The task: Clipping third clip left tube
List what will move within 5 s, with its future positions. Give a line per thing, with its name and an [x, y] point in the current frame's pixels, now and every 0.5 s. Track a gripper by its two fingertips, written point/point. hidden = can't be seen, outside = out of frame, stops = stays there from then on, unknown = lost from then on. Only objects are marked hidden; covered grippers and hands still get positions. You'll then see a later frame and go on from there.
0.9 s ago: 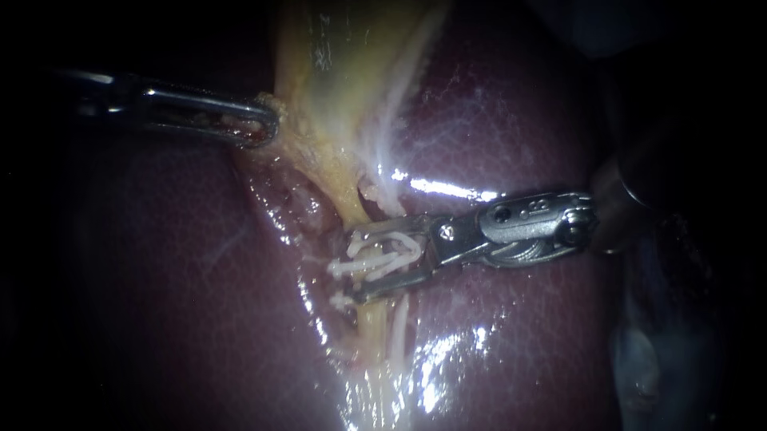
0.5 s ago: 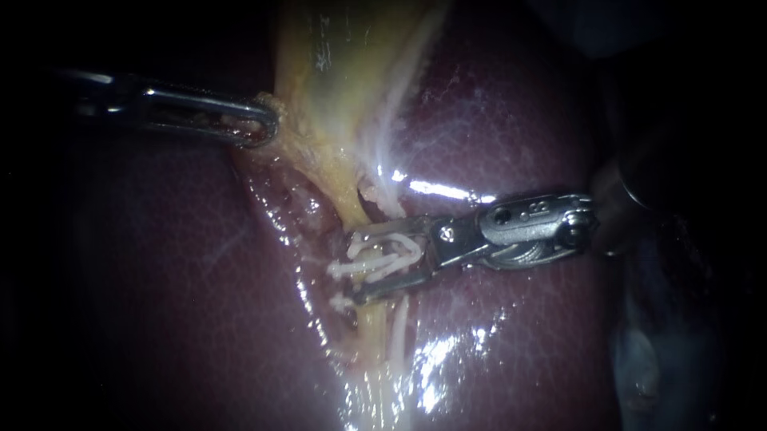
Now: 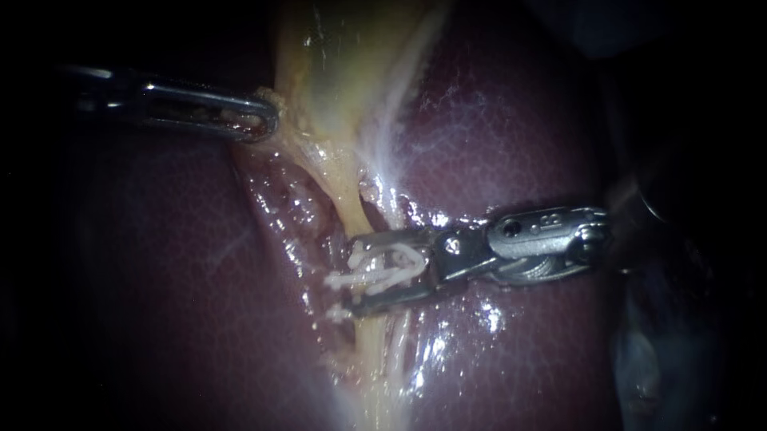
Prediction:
white surgical clip: [391, 266] [400, 266] [400, 264] [400, 263] [400, 261] [415, 266] [406, 266] [397, 255] [389, 259] [388, 254] [376, 249]
right gripper: [352, 241]/[352, 310] [361, 238]/[358, 311] [362, 238]/[362, 307] [363, 237]/[366, 303] [364, 237]/[369, 299] [376, 242]/[380, 308] [372, 242]/[373, 309] [362, 236]/[366, 295] [355, 247]/[359, 300] [356, 250]/[355, 292] [345, 247]/[341, 283]

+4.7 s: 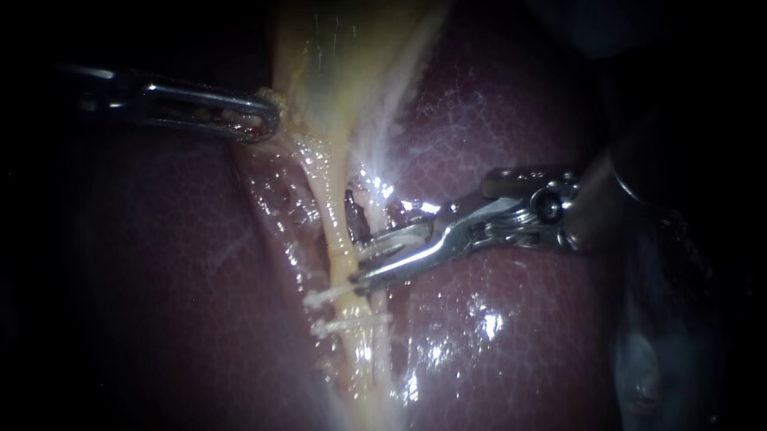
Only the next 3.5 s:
white surgical clip: [389, 249] [367, 250] [346, 247] [325, 230] [316, 216] stops
right gripper: [358, 249]/[355, 285] [336, 246]/[332, 282] [312, 239]/[309, 276] [284, 218]/[285, 255] [272, 193]/[276, 239] [269, 201]/[271, 233] [265, 206]/[265, 225] [266, 208]/[266, 227]

